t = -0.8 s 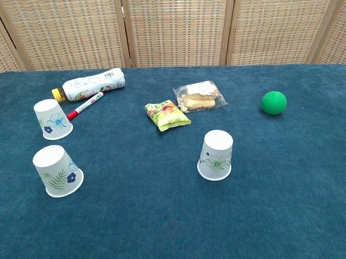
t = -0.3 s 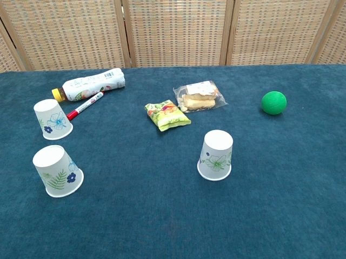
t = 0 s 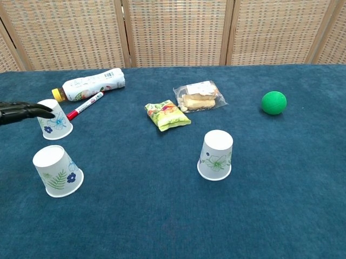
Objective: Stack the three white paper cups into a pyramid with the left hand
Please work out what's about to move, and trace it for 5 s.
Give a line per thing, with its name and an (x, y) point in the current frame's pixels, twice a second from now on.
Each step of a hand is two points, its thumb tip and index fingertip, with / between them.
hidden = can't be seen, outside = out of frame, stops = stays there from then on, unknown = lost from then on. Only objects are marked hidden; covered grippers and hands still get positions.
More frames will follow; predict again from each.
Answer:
white paper cup with green fern print: (58, 172) (53, 172) (89, 142) (149, 139) (181, 151) (184, 155) stops
white paper cup with blue flower print: (53, 120) (53, 120) (53, 120) (53, 120) (53, 120) (53, 120) (53, 120) (53, 120) (55, 114) (64, 106) (146, 107)
left robot hand: (0, 154)/(54, 116) (29, 175)/(60, 146) (74, 150)/(96, 123) (136, 144)/(156, 120) (169, 157)/(198, 128) (145, 126)/(182, 77) (58, 116)/(91, 69) (41, 126)/(66, 92) (47, 122)/(64, 97) (60, 114)/(70, 93) (140, 117)/(156, 93)

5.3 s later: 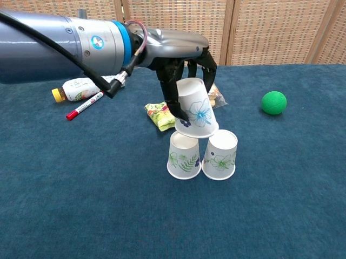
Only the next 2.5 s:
white paper cup with blue flower print: (195, 108) (201, 111) (203, 118) (207, 123) stops
left robot hand: (188, 119)/(207, 92) (194, 120)/(214, 94) (197, 127)/(218, 101) (159, 96)/(200, 41) (98, 54)/(138, 0) outside

